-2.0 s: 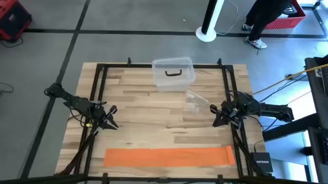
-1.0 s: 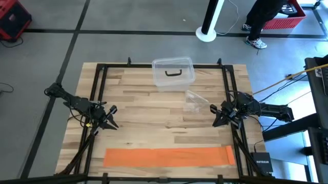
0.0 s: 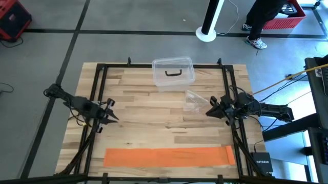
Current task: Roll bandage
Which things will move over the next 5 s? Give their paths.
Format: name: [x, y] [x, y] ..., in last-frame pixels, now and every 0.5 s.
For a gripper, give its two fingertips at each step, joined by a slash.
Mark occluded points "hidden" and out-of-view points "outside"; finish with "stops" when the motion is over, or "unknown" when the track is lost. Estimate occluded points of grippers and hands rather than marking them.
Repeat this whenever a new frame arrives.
orange bandage: [170, 157] [170, 157] [170, 157] [170, 157] [170, 157] [170, 157] [170, 157] [170, 157] [167, 157] [155, 153] [152, 152]
robot's left gripper: [119, 120]/[118, 121] [118, 104]/[118, 106] [130, 102]/[130, 104] [142, 111]/[142, 112] [143, 112]/[143, 114] [143, 113]/[143, 114] [143, 113]/[143, 114] [143, 113]/[143, 114] [145, 110]/[145, 112] [160, 117]/[160, 119] [165, 120]/[165, 124]
robot's right gripper: [206, 114]/[205, 113] [202, 101]/[202, 100] [205, 103]/[205, 101] [204, 122]/[203, 120] [219, 145]/[219, 143] [228, 156]/[232, 151] [227, 153]/[232, 148] [227, 150]/[230, 147] [209, 141]/[209, 140] [179, 124]/[179, 123] [171, 128]/[171, 127]

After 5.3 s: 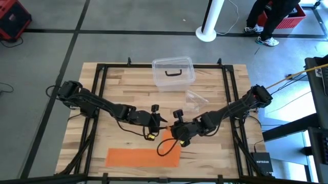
orange bandage: [152, 153] [152, 153] [152, 153] [152, 149] [152, 145] [153, 140] [155, 138] [154, 141] [150, 145] [145, 147] [144, 145]
robot's left gripper: [167, 122]/[166, 127] [167, 123]/[166, 128] [167, 125]/[166, 129] [166, 127]/[166, 127] [166, 114]/[166, 114] [164, 105]/[164, 105] [167, 104]/[167, 104] [167, 106]/[167, 106] [163, 123]/[163, 123] [146, 124]/[146, 124] [149, 116]/[149, 116]
robot's right gripper: [170, 128]/[170, 127] [169, 128]/[169, 127] [166, 128]/[165, 126] [166, 128]/[165, 125] [182, 123]/[182, 117] [186, 120]/[187, 114] [183, 119]/[183, 111] [187, 125]/[184, 119] [188, 115]/[186, 107] [180, 117]/[179, 108] [175, 117]/[173, 107]

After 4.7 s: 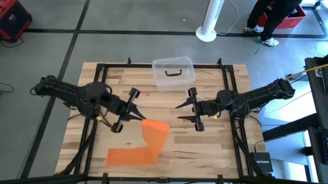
orange bandage: [142, 147] [145, 144] [146, 143] [144, 140] [145, 142] [146, 145] stops
robot's left gripper: [146, 120]/[146, 120] [151, 113]/[151, 113] [151, 112]/[151, 112] [154, 109]/[154, 109] [153, 106]/[152, 108] [149, 99]/[149, 104] [155, 115]/[155, 118] [158, 111]/[158, 117] [160, 111]/[160, 117] [161, 113]/[161, 120] [161, 108]/[162, 114]
robot's right gripper: [177, 117]/[175, 108] [175, 117]/[173, 108] [174, 116]/[172, 106] [168, 112]/[168, 105] [169, 105]/[169, 104] [174, 109]/[174, 109] [177, 116]/[177, 116] [177, 116]/[177, 116] [177, 115]/[177, 115] [176, 115]/[176, 115] [171, 117]/[171, 117]

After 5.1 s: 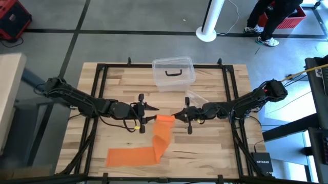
orange bandage: [147, 145] [147, 143] [148, 138] [147, 126] [146, 117] [147, 118] [147, 119] [152, 120] [162, 119] [173, 118] [182, 117]
robot's left gripper: [161, 109]/[161, 115] [160, 115]/[160, 115] [157, 106]/[157, 106] [156, 92]/[156, 92] [152, 80]/[152, 80] [155, 82]/[156, 82] [155, 83]/[155, 83] [156, 83]/[156, 84] [156, 81]/[156, 81] [157, 76]/[157, 76] [171, 90]/[171, 90]
robot's right gripper: [171, 116]/[171, 116] [170, 114]/[170, 113] [187, 111]/[187, 105] [178, 119]/[178, 112] [181, 108]/[182, 101] [167, 115]/[168, 109] [165, 121]/[166, 115] [158, 113]/[160, 107] [159, 122]/[159, 121] [185, 135]/[185, 135] [188, 134]/[188, 134]

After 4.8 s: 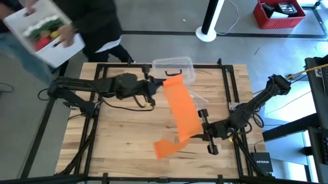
orange bandage: [179, 118] [185, 115] [186, 112] [180, 108] [176, 107] [175, 112] [174, 116] [172, 122] [174, 122] [175, 119] [175, 119]
robot's left gripper: [166, 82]/[166, 82] [173, 100]/[173, 100] [172, 115]/[172, 115] [171, 121]/[171, 121] [172, 124]/[172, 124] [171, 125]/[171, 125] [171, 125]/[171, 125] [171, 123]/[171, 123] [173, 115]/[173, 116] stops
robot's right gripper: [189, 137]/[189, 136] [192, 122]/[192, 122] [189, 88]/[189, 88] [178, 68]/[178, 68] [167, 87]/[170, 82] [172, 101]/[175, 92] [172, 110]/[173, 101] [181, 112]/[182, 102] [193, 122]/[193, 112] [183, 126]/[184, 118] [181, 127]/[181, 122]

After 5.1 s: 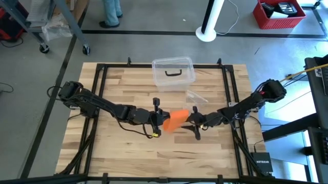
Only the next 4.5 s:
orange bandage: [175, 120] [175, 123] [178, 116] [179, 115] [179, 117] [179, 110] stops
robot's left gripper: [173, 114]/[173, 114] [171, 113]/[171, 113] [171, 119]/[171, 119] [168, 138]/[168, 138] [167, 123]/[167, 123] [168, 108]/[168, 109] [169, 105]/[169, 105] [169, 105]/[169, 105] [166, 93]/[166, 93] [165, 83]/[165, 83]
robot's right gripper: [181, 127]/[181, 122] [180, 131]/[180, 130] [181, 111]/[181, 111] [181, 89]/[182, 88] [191, 103]/[193, 95] [191, 115]/[192, 105] [182, 115]/[185, 106] [176, 116]/[177, 112] [177, 126]/[177, 126] [177, 140]/[177, 140]

